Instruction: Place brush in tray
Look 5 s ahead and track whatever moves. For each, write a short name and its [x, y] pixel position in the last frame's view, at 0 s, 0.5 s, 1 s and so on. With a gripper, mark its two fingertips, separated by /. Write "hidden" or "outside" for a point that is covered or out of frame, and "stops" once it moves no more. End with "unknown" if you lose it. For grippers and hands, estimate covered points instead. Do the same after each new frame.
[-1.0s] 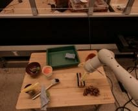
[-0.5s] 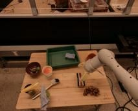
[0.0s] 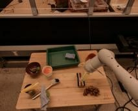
robot's right gripper: [79, 67]/[80, 81] [79, 67]/[80, 81] [79, 67]/[80, 81] [79, 67]/[80, 81] [68, 67]/[68, 82] [60, 73]/[62, 87] [58, 76]/[61, 91] [56, 78]/[59, 92] [53, 78]/[57, 92] [53, 78]/[56, 90] [54, 82]/[55, 86]

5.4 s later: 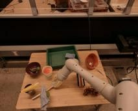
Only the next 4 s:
white long-handled brush: [47, 90] [53, 83] [61, 77] [66, 71] [66, 64] [61, 61] [58, 58] [58, 55] [57, 55]
robot's right gripper: [55, 84]/[55, 84] [60, 78]/[60, 79] [68, 74]/[68, 75] [75, 68]/[75, 69] [75, 62]/[75, 62] [67, 60]/[67, 61] [64, 59]/[64, 59] [64, 56]/[63, 57] [63, 54]/[61, 56]

